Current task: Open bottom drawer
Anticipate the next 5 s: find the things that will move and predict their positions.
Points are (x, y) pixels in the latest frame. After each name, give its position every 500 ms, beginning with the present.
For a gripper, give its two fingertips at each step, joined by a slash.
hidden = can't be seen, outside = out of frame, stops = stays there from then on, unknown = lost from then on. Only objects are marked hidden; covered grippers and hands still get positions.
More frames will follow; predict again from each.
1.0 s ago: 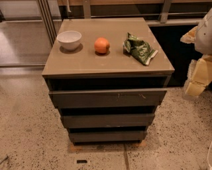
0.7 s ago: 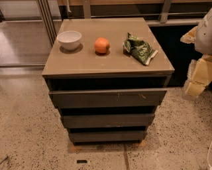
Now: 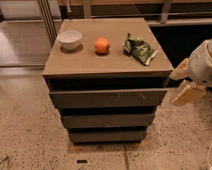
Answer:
robot gripper with yellow fingers: (170, 77)/(171, 103) (158, 108)/(159, 115) (156, 112)/(157, 118) (151, 123)/(152, 127) (142, 132)/(143, 135) (137, 136)/(138, 139) (138, 139)/(138, 142) (139, 142)/(139, 145) (140, 142)/(140, 147) (139, 144)/(139, 148) (138, 145)/(139, 149)

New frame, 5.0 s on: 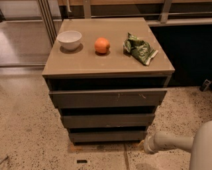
dark gray drawer: (108, 136) (108, 136) (108, 136) (108, 136) (108, 136) (108, 136) (108, 136) (108, 136) (108, 137) (108, 140) (107, 141)
robot gripper with yellow fingers: (138, 145)/(139, 149) (135, 144)/(134, 150) (130, 140)/(129, 154) (130, 131)/(131, 156) (130, 127)/(130, 156) (128, 127)/(128, 154) (127, 127)/(127, 153) (127, 128)/(128, 155) (127, 130)/(129, 157) (127, 134)/(131, 161) (130, 137)/(133, 165)

